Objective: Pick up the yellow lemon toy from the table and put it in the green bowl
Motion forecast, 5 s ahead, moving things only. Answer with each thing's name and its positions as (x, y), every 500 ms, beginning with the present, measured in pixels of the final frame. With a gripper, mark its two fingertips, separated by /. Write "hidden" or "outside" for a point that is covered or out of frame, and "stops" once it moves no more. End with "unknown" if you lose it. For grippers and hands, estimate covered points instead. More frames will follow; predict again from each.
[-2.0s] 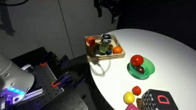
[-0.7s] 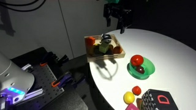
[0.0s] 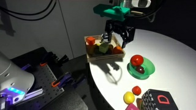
gripper: (122, 48)/(110, 41) (125, 59)/(111, 51) (130, 67)/(116, 60) (132, 75)/(119, 66) (134, 81)/(120, 71) (135, 81)/(120, 71) (134, 85)/(120, 75) (132, 94)/(120, 81) (136, 98)/(125, 83) (138, 100)/(127, 85) (136, 102)/(126, 86)

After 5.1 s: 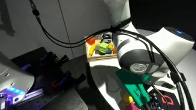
yellow lemon toy: (129, 98) (129, 98) (129, 98) (129, 96) (130, 92) (135, 85) (140, 77) (144, 71) (148, 67) (149, 68) (149, 70)
gripper: (136, 103)/(126, 87) (135, 103)/(125, 87) (135, 103)/(124, 87) (132, 100)/(126, 90) (135, 98)/(128, 88) (139, 89)/(131, 79) (146, 80)/(137, 72) (152, 73)/(143, 65) (153, 70)/(146, 63) (158, 70)/(149, 62) (159, 72)/(147, 62)

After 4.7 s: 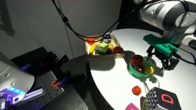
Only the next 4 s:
gripper: (160, 72)/(149, 61) (159, 72)/(147, 61) (165, 68)/(151, 57) (166, 68)/(148, 56) (159, 63)/(139, 51) (146, 52)/(128, 42) (133, 41)/(118, 33) (130, 33)/(115, 25) (127, 32)/(111, 24)

